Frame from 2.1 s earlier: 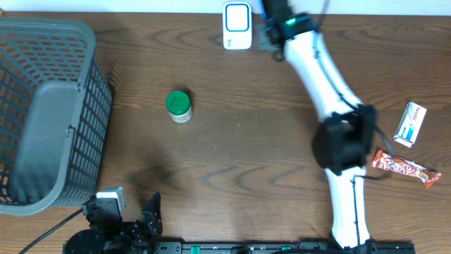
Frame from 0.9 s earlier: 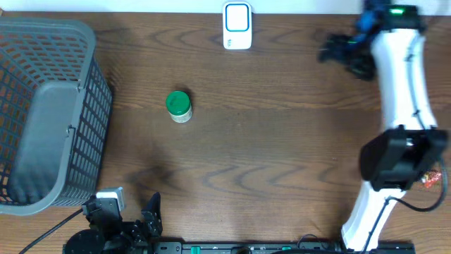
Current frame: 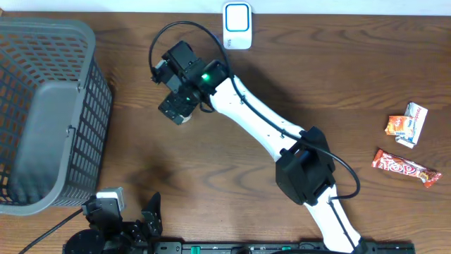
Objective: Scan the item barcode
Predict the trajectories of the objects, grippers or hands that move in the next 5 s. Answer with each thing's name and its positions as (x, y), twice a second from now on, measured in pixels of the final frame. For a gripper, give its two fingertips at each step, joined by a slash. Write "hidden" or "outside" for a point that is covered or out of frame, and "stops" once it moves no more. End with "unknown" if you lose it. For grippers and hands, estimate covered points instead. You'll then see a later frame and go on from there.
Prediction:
white jar with green lid: (179, 107) (180, 106) (181, 106) (184, 107) (207, 109) hidden hidden (218, 107) stops
robot's right gripper: (165, 112)/(185, 87) (160, 114)/(179, 90) (165, 110)/(183, 88) (172, 109)/(185, 94) (199, 105)/(219, 100) (206, 96)/(234, 104) (208, 90)/(242, 96) (199, 96)/(231, 100) (201, 104)/(232, 108) (204, 108)/(232, 112) (206, 110)/(228, 116)

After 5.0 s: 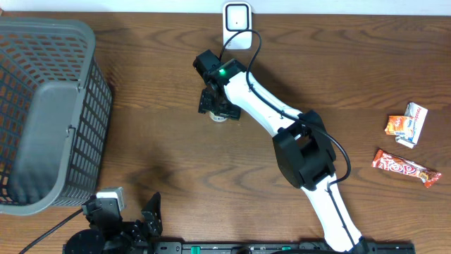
white jar with green lid: (218, 107) (216, 107) (215, 108) (213, 109) (212, 109) (224, 111) (244, 113) (238, 110) (214, 101) (192, 71) hidden
robot's right gripper: (206, 110)/(228, 116) (203, 113)/(229, 113) (199, 106)/(225, 107) (201, 111)/(225, 112) (203, 112)/(224, 113) (201, 123)/(221, 125) (230, 113)/(248, 121) (238, 109)/(255, 117) (190, 106)/(202, 107) (185, 59)/(202, 52) outside

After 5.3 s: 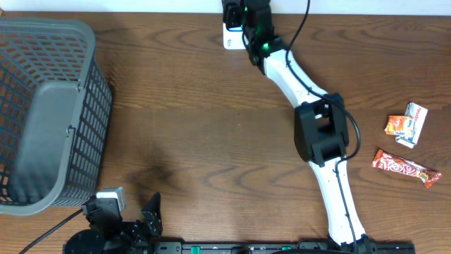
white jar with green lid: hidden hidden hidden (299, 98) (300, 98) (301, 98) (300, 99) (324, 89) (403, 95) (424, 142) (424, 149)
robot's right gripper: outside (224, 11)/(244, 10) (314, 4)/(344, 6) (380, 54)/(408, 67) (281, 87)/(312, 82) (281, 94)/(311, 85) (287, 106)/(305, 99) (297, 91)/(317, 88) (399, 87)/(422, 96) (413, 138)/(434, 155) (449, 93)/outside

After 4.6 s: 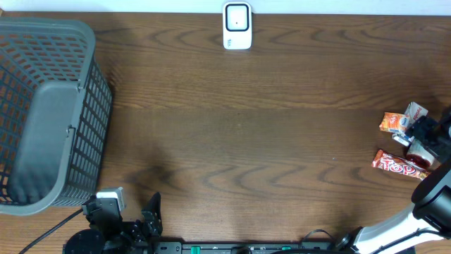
robot's right gripper: (411, 136)/(436, 156) outside outside (401, 211)/outside outside (414, 157)/outside (362, 141)/(410, 134) (340, 133)/(377, 137) (330, 140)/(364, 145) stops

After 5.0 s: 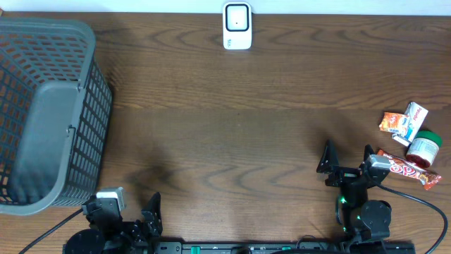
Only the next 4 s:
robot's left gripper: (121, 196)/(157, 195) (121, 196)/(157, 195) (119, 190)/(156, 189) (126, 141)/(161, 144) (124, 147)/(157, 144) stops

